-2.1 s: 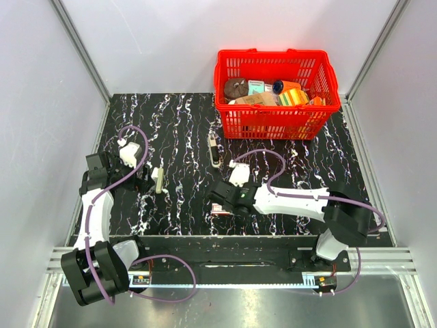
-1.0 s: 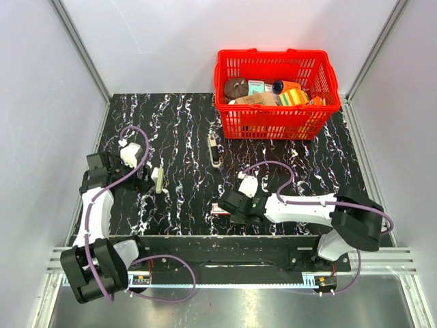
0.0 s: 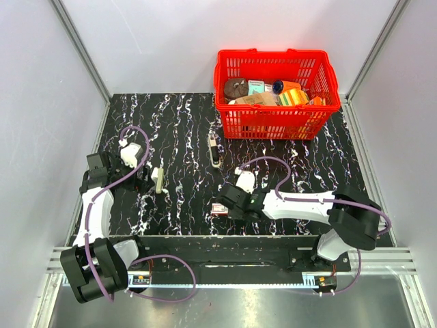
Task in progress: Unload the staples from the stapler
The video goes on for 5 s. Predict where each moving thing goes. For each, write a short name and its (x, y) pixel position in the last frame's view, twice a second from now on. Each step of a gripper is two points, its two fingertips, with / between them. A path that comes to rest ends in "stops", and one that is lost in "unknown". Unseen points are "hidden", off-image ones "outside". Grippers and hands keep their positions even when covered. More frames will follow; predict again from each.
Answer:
robot's left gripper: (136, 176)/(154, 183) (136, 176)/(153, 183) (136, 176)/(153, 183) (136, 176)/(153, 183) (136, 176)/(153, 183) (154, 177)/(168, 188) (169, 178)/(180, 192) (175, 179)/(182, 189) (179, 182)/(183, 189) (180, 185)/(181, 187) (184, 174)/(185, 176)
robot's right gripper: (233, 211)/(233, 211) (233, 211)/(233, 211) (234, 211)/(234, 211) (235, 210)/(235, 210) (234, 206)/(234, 206) (211, 188)/(218, 188) (231, 186)/(238, 187) (234, 185)/(238, 186) (237, 184)/(240, 184) (239, 184)/(241, 184) (238, 180)/(240, 180)

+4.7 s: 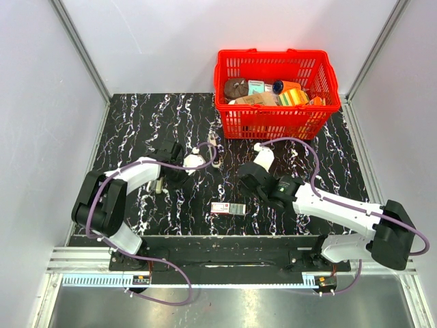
robot's left gripper: (180, 186)/(180, 187) (193, 151)/(194, 152) (213, 135)/(213, 136) (212, 132)/(211, 132) (211, 135)/(211, 135) (211, 135)/(211, 135) (212, 135)/(211, 136) (211, 136)/(207, 137) (195, 145)/(206, 154) (180, 167)/(193, 179) (180, 169)/(193, 182)
robot's right gripper: (239, 184)/(241, 184) (235, 171)/(239, 172) (219, 156)/(228, 156) (210, 152)/(219, 150) (207, 144)/(215, 142) (206, 142)/(213, 140) (205, 141)/(208, 141) (210, 147)/(212, 146) (232, 190)/(234, 190) (239, 213)/(241, 213) (238, 211)/(240, 211)

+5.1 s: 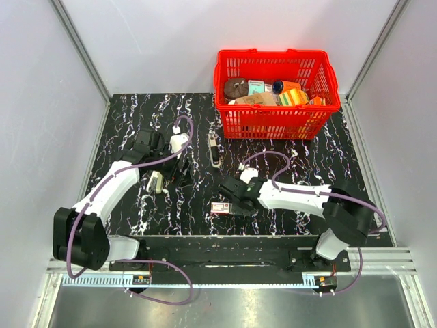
robot's left gripper: (180, 169)/(193, 182) (180, 170)/(193, 184) (181, 171)/(194, 185) (182, 172)/(194, 186) (183, 172)/(195, 186) (184, 172)/(196, 187) (195, 182)/(202, 202) (201, 182)/(206, 203) (201, 180)/(207, 201) (201, 181)/(207, 202) (202, 185)/(207, 206)
robot's right gripper: (238, 211)/(241, 211) (238, 210)/(241, 210) (239, 211)/(241, 211) (239, 211)/(242, 211) (237, 210)/(242, 210) (242, 200)/(243, 200) (256, 210)/(258, 211) (247, 206)/(248, 206) (245, 205)/(246, 206) (247, 207)/(249, 208) (244, 206)/(246, 207)

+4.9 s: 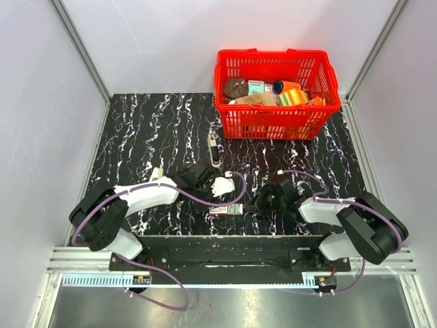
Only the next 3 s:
robot's left gripper: (201, 184)/(206, 206) (203, 186)/(208, 207) (205, 186)/(209, 207) (205, 186)/(210, 207) (205, 186)/(209, 207) (204, 185)/(209, 207) (188, 155)/(200, 176)
robot's right gripper: (244, 206)/(246, 208) (243, 206)/(244, 207) (240, 205)/(240, 205) (231, 207)/(232, 207) (228, 207)/(228, 207) (226, 206)/(232, 211) (235, 177)/(253, 184)

